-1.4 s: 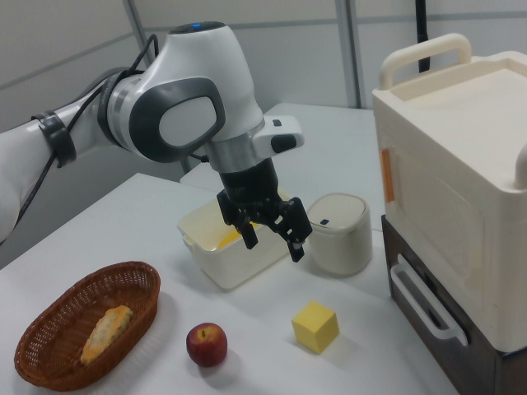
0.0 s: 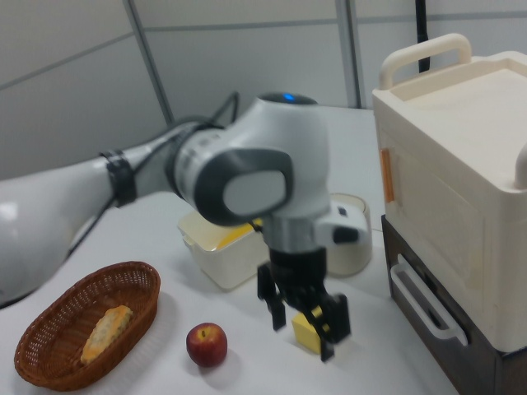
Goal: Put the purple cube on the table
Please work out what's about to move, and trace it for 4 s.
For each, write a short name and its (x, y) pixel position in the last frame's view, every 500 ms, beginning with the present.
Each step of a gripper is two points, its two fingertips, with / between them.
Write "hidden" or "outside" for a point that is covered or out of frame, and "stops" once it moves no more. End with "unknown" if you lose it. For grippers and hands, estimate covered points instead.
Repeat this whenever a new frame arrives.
purple cube: hidden hidden hidden hidden hidden hidden (317, 393) (298, 371) (283, 354)
gripper: (326, 357)/(283, 330) outside/(307, 393) outside outside outside outside outside (302, 352)/(268, 340) (288, 314)/(246, 303)

